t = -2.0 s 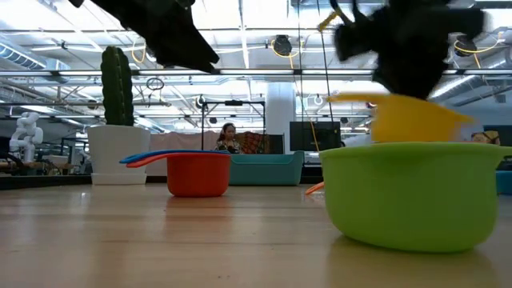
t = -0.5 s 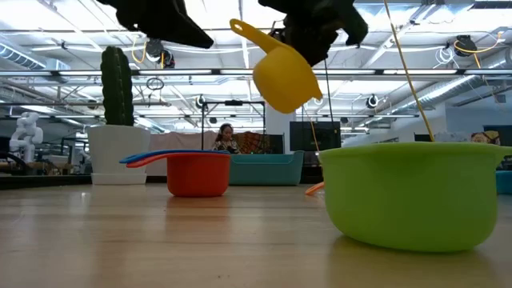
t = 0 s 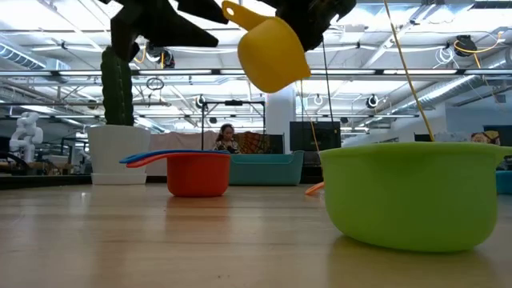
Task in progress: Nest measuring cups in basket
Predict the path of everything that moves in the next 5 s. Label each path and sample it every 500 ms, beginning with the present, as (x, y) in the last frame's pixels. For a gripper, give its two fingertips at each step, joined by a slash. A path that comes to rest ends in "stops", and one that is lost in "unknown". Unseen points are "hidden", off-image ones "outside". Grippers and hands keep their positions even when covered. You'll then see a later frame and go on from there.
yellow measuring cup: (270, 50) (270, 43) (271, 35) (274, 32) (275, 43) (274, 42) (274, 51) (274, 64) (252, 81) (213, 88) (195, 115)
robot's left gripper: (229, 18)/(218, 40) outside/(225, 18) (231, 12)/(230, 15) (232, 8)/(231, 9) (237, 6)/(228, 18) (240, 3)/(229, 16) (234, 16)/(234, 16) (230, 33)/(230, 33) (214, 47)/(214, 48) (172, 55)/(172, 55) (157, 81)/(156, 82)
robot's right gripper: (257, 72)/(257, 72) (256, 65)/(256, 65) (252, 53)/(252, 53) (256, 61)/(256, 61) (259, 67)/(259, 67) (259, 68)/(259, 68) (259, 68)/(259, 68) (262, 83)/(258, 87) (308, 99)/(311, 89) (329, 107)/(330, 96) (330, 109)/(332, 99)

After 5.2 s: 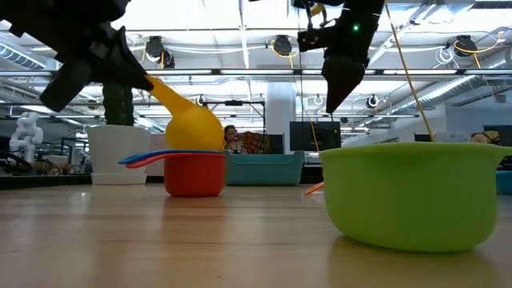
yellow measuring cup: (188, 126) (186, 133) (184, 145) (182, 162) stops
robot's left gripper: (155, 87)/(154, 87) (139, 111)/(134, 118) (139, 115)/(124, 131) (117, 135)/(89, 146) (132, 113)/(131, 120) (124, 150)/(124, 154) (131, 163)/(126, 164) (126, 164)/(119, 164) (125, 163)/(117, 164) (132, 159)/(127, 164) (171, 39)/(159, 31)
robot's right gripper: (330, 110)/(333, 100) (332, 112)/(334, 103) (331, 112)/(334, 103) (328, 112)/(331, 104) (322, 113)/(325, 108) (317, 112)/(320, 109) (317, 112)/(320, 108) (316, 111)/(319, 108) (331, 134)/(329, 134) (394, 133)/(380, 139) (422, 136)/(407, 137)

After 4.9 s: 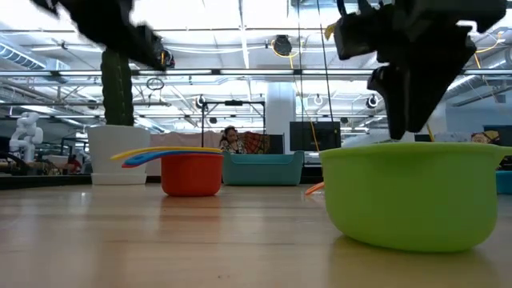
green measuring cup: (411, 194) (411, 194) (411, 194) (411, 194) (411, 194) (411, 194) (382, 177) (356, 164) (339, 124) (353, 39) (295, 99)
robot's left gripper: (166, 75)/(156, 70) (168, 24)/(151, 15) (199, 18)/(173, 17) (282, 17)/(258, 31) (326, 97)/(296, 116) (322, 115)/(294, 132) (337, 165)/(307, 184) (295, 185)/(292, 187) (321, 137)/(321, 137) (360, 20)/(360, 20) (290, 96)/(290, 96)
robot's right gripper: (412, 129)/(397, 136) (464, 123)/(455, 115) outside outside outside outside outside outside outside outside (426, 80)/(397, 94)

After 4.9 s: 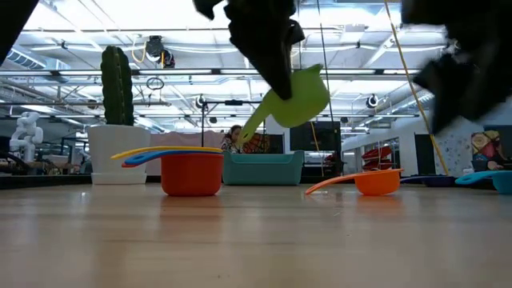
green measuring cup: (291, 101) (309, 94) (338, 68) (339, 63) (346, 73) (364, 90) (387, 82) (396, 78) (394, 76) (392, 75) (386, 72)
robot's left gripper: (285, 97)/(285, 97) (303, 81)/(303, 81) (333, 49)/(333, 48) (337, 21)/(337, 21) (340, 21)/(339, 20) (344, 11)/(342, 6) (297, 75)/(294, 74) (287, 71)/(278, 71) (305, 99)/(274, 112) (343, 74)/(328, 86) (331, 81)/(330, 81)
robot's right gripper: (462, 107)/(430, 123) (361, 3)/(340, 15) (366, 11)/(344, 25) (367, 30)/(353, 37) (358, 37)/(357, 37) (377, 70)/(377, 71) (422, 42)/(422, 42) (422, 37)/(422, 37) stops

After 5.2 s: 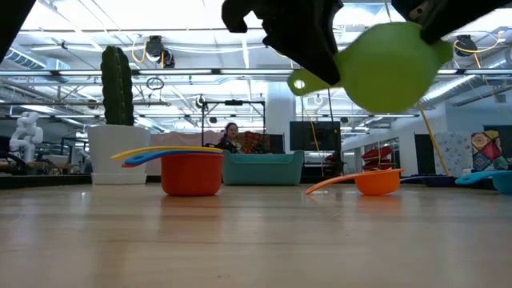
green measuring cup: (382, 69) (369, 63) (322, 63) (275, 63) (222, 67) (157, 67) (145, 98) (160, 116) (171, 111) (179, 119) (185, 136)
robot's left gripper: (338, 77)/(333, 79) (332, 75)/(332, 75) (282, 89)/(282, 89) (214, 91)/(214, 91) (207, 70)/(207, 70) (124, 56)/(124, 56) (130, 115)/(130, 115) (136, 124)/(136, 124) (150, 118)/(150, 118) (163, 122)/(163, 123) (162, 122)/(163, 131)
robot's right gripper: (418, 28)/(418, 28) (412, 29)/(412, 29) (412, 88)/(404, 89) (399, 105)/(399, 103) (433, 115)/(422, 114) (491, 132)/(467, 129) (510, 145)/(482, 141) (498, 143)/(472, 139) stops

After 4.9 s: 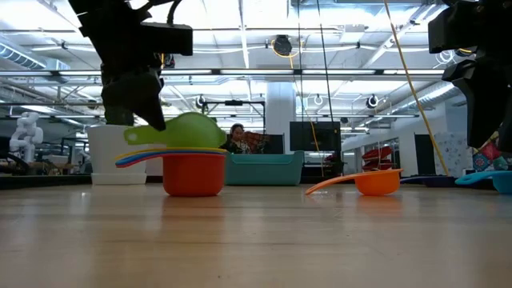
green measuring cup: (185, 136) (184, 136) (183, 136) (183, 136) (184, 140) (184, 151) (185, 158) stops
robot's left gripper: (163, 123)/(164, 129) (157, 125)/(158, 134) (185, 78)/(187, 82) (195, 102)/(195, 103) (193, 112)/(193, 113) (194, 109)/(194, 109) (197, 107)/(197, 107) (151, 112)/(153, 112) (146, 126)/(165, 122) (141, 142)/(149, 148) (144, 145)/(152, 148)
robot's right gripper: (500, 143)/(473, 139) (505, 163)/(477, 156) outside/(501, 190) outside/(490, 172) outside/(497, 170) outside/(499, 170) outside/(505, 172) outside/(504, 171) outside/(506, 176) outside outside

